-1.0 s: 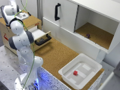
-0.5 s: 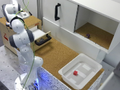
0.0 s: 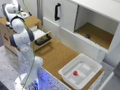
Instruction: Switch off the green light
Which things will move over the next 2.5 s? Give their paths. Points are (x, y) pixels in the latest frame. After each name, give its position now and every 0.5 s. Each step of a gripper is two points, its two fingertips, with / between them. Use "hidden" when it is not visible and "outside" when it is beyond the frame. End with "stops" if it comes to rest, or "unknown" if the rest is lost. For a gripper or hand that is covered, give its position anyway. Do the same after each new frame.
gripper: (18, 22)/(16, 23) (17, 24)/(17, 24) (17, 24)/(17, 24) (18, 21)/(15, 22) (20, 20)/(14, 22) (22, 19)/(17, 22)

